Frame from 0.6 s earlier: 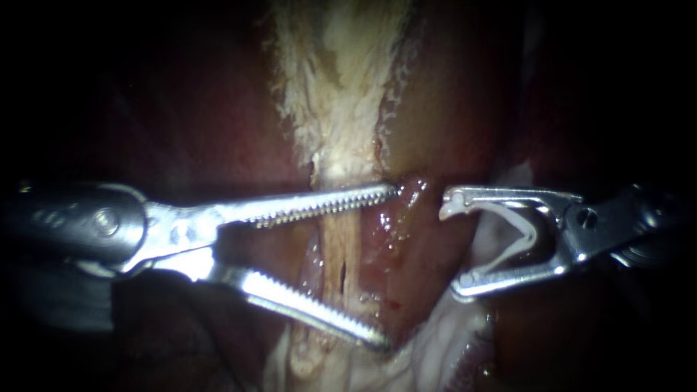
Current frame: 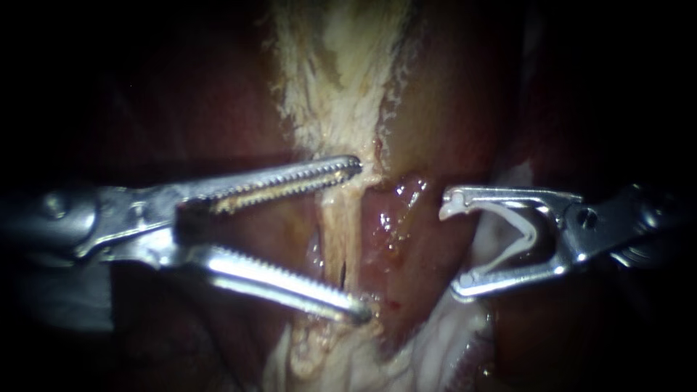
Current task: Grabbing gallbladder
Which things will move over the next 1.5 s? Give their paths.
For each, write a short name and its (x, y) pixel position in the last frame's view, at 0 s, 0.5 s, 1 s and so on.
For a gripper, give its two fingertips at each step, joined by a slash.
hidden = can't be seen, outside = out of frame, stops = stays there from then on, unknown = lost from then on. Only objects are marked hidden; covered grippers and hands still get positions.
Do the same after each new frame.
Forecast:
left gripper: (360, 164)/(369, 316) (324, 126)/(351, 256) (315, 115)/(345, 210) (324, 121)/(347, 173)

